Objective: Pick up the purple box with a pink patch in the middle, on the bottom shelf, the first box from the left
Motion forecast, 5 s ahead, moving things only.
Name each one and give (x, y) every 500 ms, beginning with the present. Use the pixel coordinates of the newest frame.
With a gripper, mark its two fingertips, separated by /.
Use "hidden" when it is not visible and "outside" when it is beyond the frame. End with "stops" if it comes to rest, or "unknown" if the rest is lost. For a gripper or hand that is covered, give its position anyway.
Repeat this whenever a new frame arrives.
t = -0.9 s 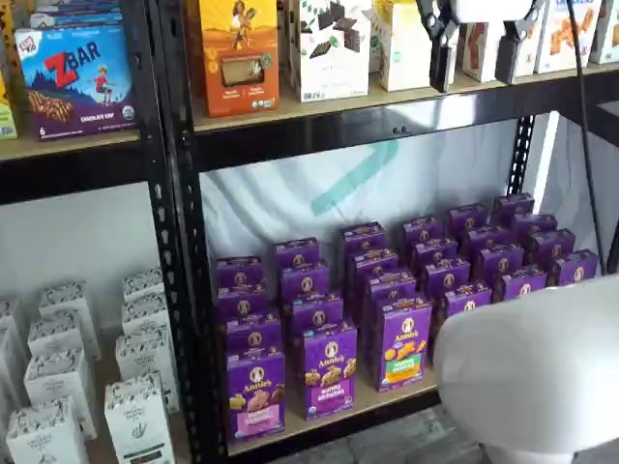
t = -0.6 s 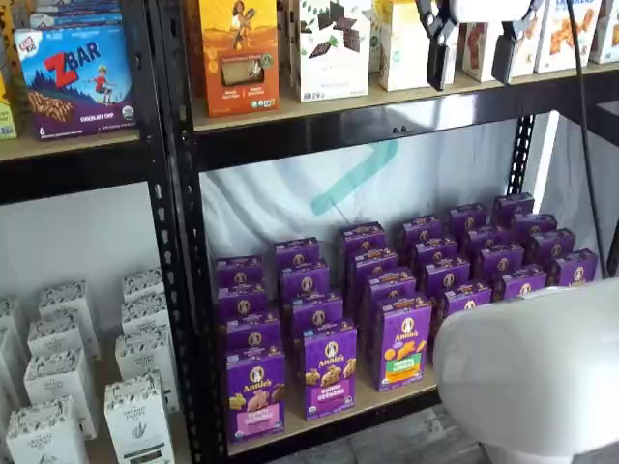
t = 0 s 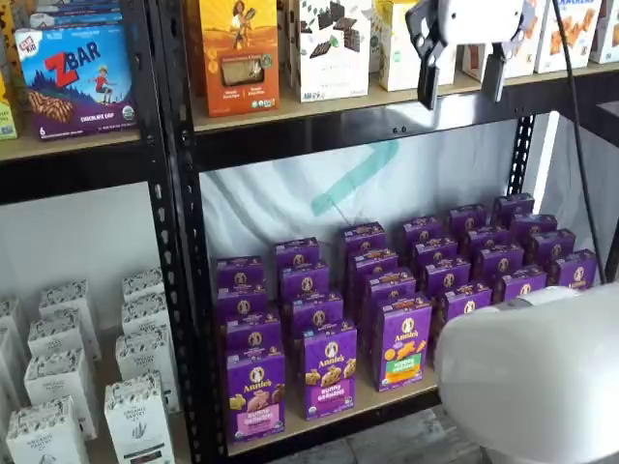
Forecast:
white gripper with black fingers: (427, 108)/(492, 101) (413, 151)/(476, 140) (396, 194)/(457, 184) (378, 225)/(435, 215) (368, 260)/(423, 250) (358, 300)/(411, 289) (347, 345)/(399, 333) (333, 383)/(385, 370) (323, 398)/(373, 386) (311, 397)/(360, 385) (297, 396)/(346, 384)

